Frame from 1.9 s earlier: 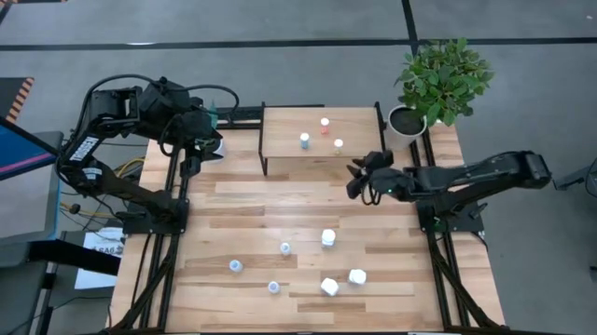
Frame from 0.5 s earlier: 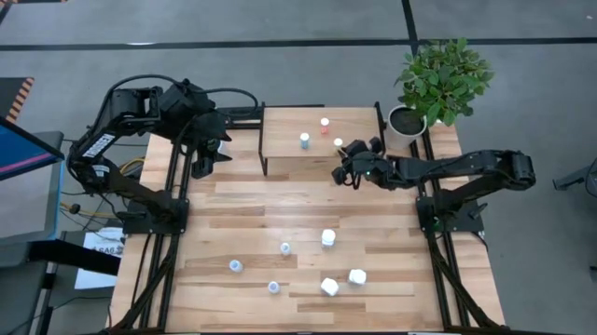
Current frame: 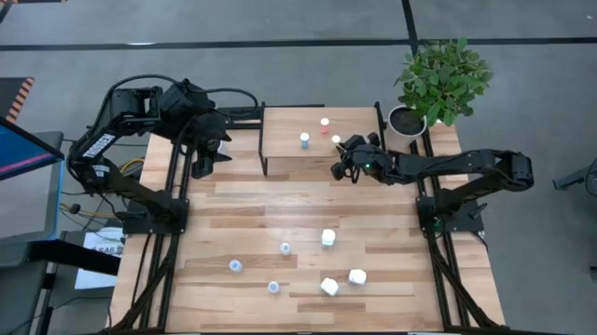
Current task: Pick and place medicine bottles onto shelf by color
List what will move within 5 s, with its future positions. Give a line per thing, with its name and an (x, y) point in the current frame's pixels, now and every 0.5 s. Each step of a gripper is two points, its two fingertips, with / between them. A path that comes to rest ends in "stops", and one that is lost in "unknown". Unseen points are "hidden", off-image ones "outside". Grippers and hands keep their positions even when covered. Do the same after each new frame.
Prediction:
robot's left gripper: (231, 142)/(231, 159) (231, 142)/(231, 159) (239, 143)/(239, 160) (279, 154)/(278, 165) (285, 155)/(285, 155) (293, 141)/(293, 141) (293, 147)/(293, 148) (300, 146)/(300, 146) (304, 147)/(304, 147) (302, 148)/(302, 148) (302, 143)/(302, 143)
robot's right gripper: (336, 147)/(340, 144) (330, 147)/(333, 144) (334, 150)/(337, 146) (367, 163)/(371, 161) (376, 175)/(379, 172) stops

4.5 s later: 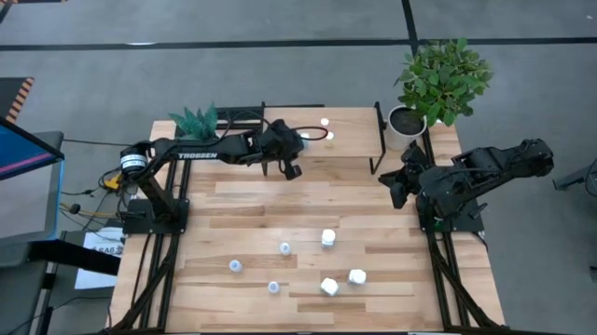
robot's left gripper: (302, 148)/(302, 148) (302, 143)/(302, 143) (304, 142)/(304, 142) (312, 141)/(312, 141) (315, 162)/(315, 162) (265, 203)/(265, 203) (228, 222)/(227, 236) (225, 248)/(227, 265) (228, 257)/(230, 272) (234, 259)/(236, 274) (236, 261)/(238, 273)
robot's right gripper: (377, 180)/(380, 177) (377, 180)/(380, 177) (377, 180)/(380, 177) (377, 181)/(379, 179) (377, 186)/(379, 183) (374, 226)/(376, 221) (367, 234)/(369, 227) (367, 240)/(372, 227) stops

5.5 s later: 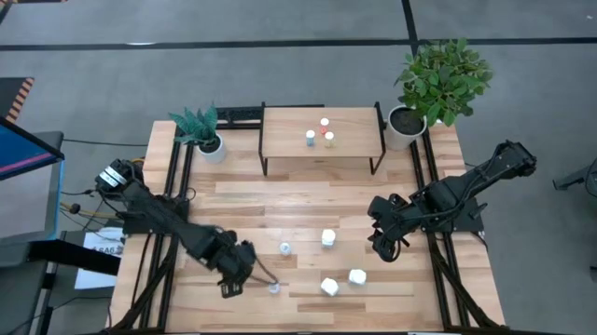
pale blue medicine bottle: hidden (276, 176) hidden hidden hidden (276, 135) (276, 135) hidden hidden hidden hidden
large white medicine bottle: (357, 276) (357, 276) (357, 276) (357, 276) (357, 276) (357, 276) (357, 276) (357, 276) (357, 276) (352, 272) (344, 259)
robot's left gripper: (240, 266)/(241, 273) (272, 206)/(273, 213) (266, 131)/(269, 137) (278, 120)/(279, 126) (278, 127)/(279, 134) (281, 115)/(284, 128) (277, 140)/(277, 154) (281, 156)/(280, 172) stops
robot's right gripper: (368, 240)/(373, 227) (368, 240)/(373, 227) (368, 240)/(373, 227) (363, 235)/(369, 223) (363, 235)/(369, 223) (363, 235)/(369, 223) (376, 253)/(381, 240) (380, 292)/(381, 276) (362, 288)/(364, 273) (353, 283)/(356, 269) (342, 269)/(349, 257)

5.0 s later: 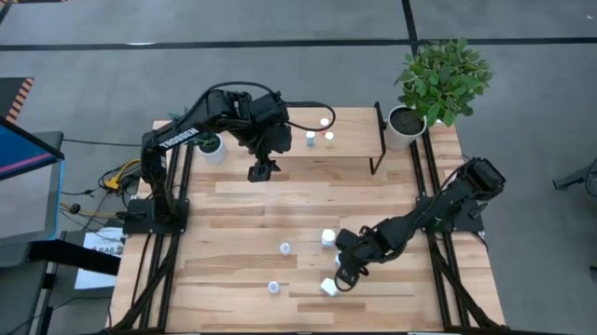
large white medicine bottle: (344, 259) (344, 251) (345, 249) (344, 245) hidden (351, 177) (356, 126) (347, 119) (352, 118) stops
robot's left gripper: (282, 154)/(279, 170) (282, 154)/(279, 170) (282, 154)/(279, 170) (282, 154)/(279, 170) (282, 154)/(279, 170) (282, 154)/(279, 170) (282, 154)/(279, 170) (282, 154)/(279, 170) (282, 154)/(279, 170) (282, 154)/(279, 170) (281, 174)/(278, 189)
robot's right gripper: (342, 269)/(349, 257) (346, 257)/(353, 249) (342, 257)/(354, 243) (341, 255)/(352, 244) (346, 245)/(352, 239) (351, 179)/(358, 174) (351, 121)/(359, 115) (346, 121)/(353, 114) (350, 119)/(360, 111) (348, 105)/(359, 97) (361, 154)/(368, 142)

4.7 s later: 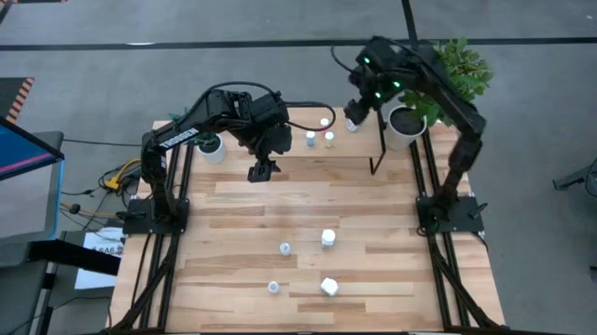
pale blue medicine bottle: (285, 248) (285, 248) (285, 248) (285, 248) (285, 248) (285, 248) hidden (279, 145) (277, 142) (274, 140) (271, 138)
robot's left gripper: (282, 155)/(279, 171) (262, 198)/(257, 213) (259, 228)/(257, 244) (276, 237)/(274, 252) (287, 242)/(282, 256) (289, 243)/(285, 253) (286, 207)/(283, 213) (278, 139)/(278, 146) (277, 141)/(277, 147) (276, 132)/(275, 138) (273, 133)/(273, 141)
robot's right gripper: (345, 117)/(355, 109) (381, 189)/(388, 176) (373, 235)/(378, 222) (365, 240)/(371, 227) stops

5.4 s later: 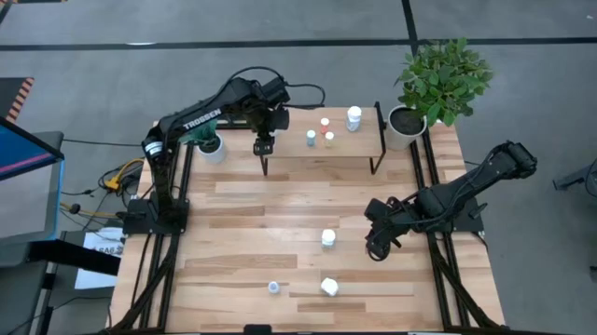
large white medicine bottle: (328, 238) (328, 238) (328, 238) (328, 238) (328, 238) (328, 238) (328, 238) (331, 224) (333, 210) (336, 196) hidden
robot's left gripper: (272, 132)/(272, 144) (279, 136)/(279, 150) (280, 175)/(277, 188) (269, 184)/(267, 198) (268, 186)/(265, 200) (255, 204)/(250, 218) (242, 211)/(239, 225) stops
robot's right gripper: (365, 239)/(372, 227) (356, 246)/(356, 230) (338, 247)/(338, 231) (335, 235)/(336, 219) (333, 236)/(335, 219) (331, 245)/(332, 225) (328, 247)/(327, 226) (329, 248)/(329, 228) (327, 245)/(328, 230) (334, 205)/(337, 195) (348, 148)/(354, 140)

